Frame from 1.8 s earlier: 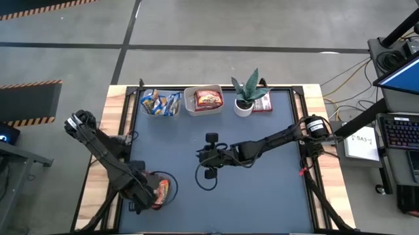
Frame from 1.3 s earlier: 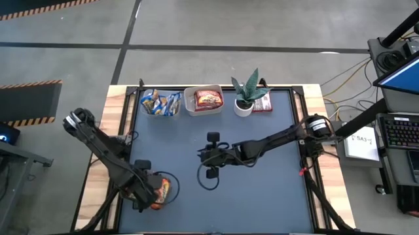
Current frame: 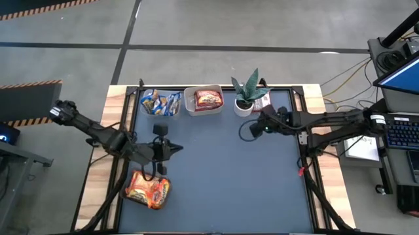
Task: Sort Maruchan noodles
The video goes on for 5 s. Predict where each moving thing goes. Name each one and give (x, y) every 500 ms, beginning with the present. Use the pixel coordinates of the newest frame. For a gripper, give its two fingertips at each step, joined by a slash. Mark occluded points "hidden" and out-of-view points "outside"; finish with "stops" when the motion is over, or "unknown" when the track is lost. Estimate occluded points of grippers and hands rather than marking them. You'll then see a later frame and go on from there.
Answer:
red Maruchan noodle packet: (261, 101) (261, 101) (261, 101) (261, 102) (261, 105) (257, 112) (249, 124) (239, 136) (229, 147) stops
robot's left gripper: (183, 147)/(183, 147) (184, 145)/(184, 145) (184, 145)/(184, 145) (185, 145)/(185, 145) (185, 145)/(185, 145) (186, 145)/(186, 145) (187, 145)/(187, 145) (195, 154)/(195, 154) (205, 149)/(205, 149) (217, 148)/(217, 148) (219, 152)/(219, 152)
robot's right gripper: (258, 120)/(260, 118) (265, 106)/(267, 106) (267, 101)/(269, 101) (267, 106)/(268, 106) (264, 112)/(265, 112) (260, 120)/(262, 120) (249, 138)/(249, 138) (235, 145)/(235, 144) (237, 146)/(237, 145) (239, 143)/(240, 142) (236, 144)/(241, 140)

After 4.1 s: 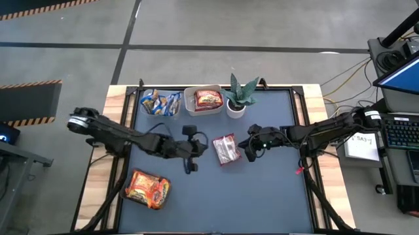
red Maruchan noodle packet: (227, 149) (227, 149) (227, 149) (227, 149) (227, 149) (228, 149) (226, 149) (227, 140) (224, 134) (218, 139) (213, 148)
robot's left gripper: (208, 146)/(208, 146) (219, 147)/(219, 147) (219, 154)/(219, 154) (219, 155)/(219, 155) (218, 155)/(218, 155) (219, 155)/(219, 155) (217, 154)/(217, 154) (211, 148)/(211, 148) (204, 144)/(204, 144) (200, 140)/(200, 140) (201, 141)/(201, 141)
robot's right gripper: (238, 146)/(238, 145) (239, 143)/(240, 141) (233, 145)/(239, 140) (228, 145)/(235, 140) (220, 150)/(224, 145) (218, 150)/(223, 145) (219, 149)/(222, 145) (222, 140)/(225, 135) (221, 133)/(223, 126) (215, 140)/(217, 131) (210, 149)/(212, 137)

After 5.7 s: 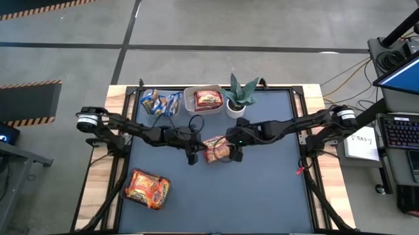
robot's left gripper: (207, 148)/(207, 148) (203, 146)/(204, 150) (199, 146)/(204, 151) (199, 142)/(206, 145) (198, 145)/(207, 146) (204, 147)/(212, 149) (208, 149)/(215, 150) (210, 150)/(213, 151) (212, 150)/(213, 150) (213, 150)/(213, 150) (213, 140)/(213, 140)
robot's right gripper: (227, 145)/(229, 136) (225, 140)/(227, 131) (231, 129)/(231, 120) (243, 122)/(244, 113) stops

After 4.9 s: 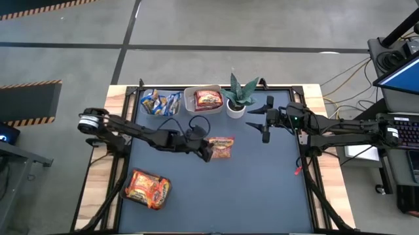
red Maruchan noodle packet: (220, 148) (200, 114) (189, 101) (192, 97) (194, 97) (192, 97) (192, 98) (192, 99) hidden hidden hidden
robot's left gripper: (213, 145)/(213, 145) (196, 114)/(196, 114) (182, 91)/(182, 91) (186, 85)/(186, 85) (196, 98)/(196, 98) (193, 99)/(193, 99) (192, 99)/(192, 99) (196, 94)/(196, 94) (198, 98)/(198, 98) (190, 97)/(190, 97) (189, 99)/(189, 99)

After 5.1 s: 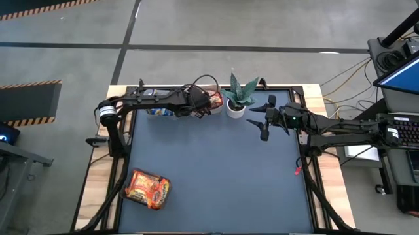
robot's left gripper: (189, 99)/(189, 99) (188, 101)/(188, 101) (174, 115)/(174, 115) (165, 120)/(165, 120) (158, 120)/(158, 120) (162, 125)/(162, 125) stops
robot's right gripper: (247, 119)/(249, 110) (247, 120)/(249, 111) (251, 123)/(252, 114) (260, 128)/(261, 119) (268, 127)/(270, 118) (264, 132)/(265, 123) stops

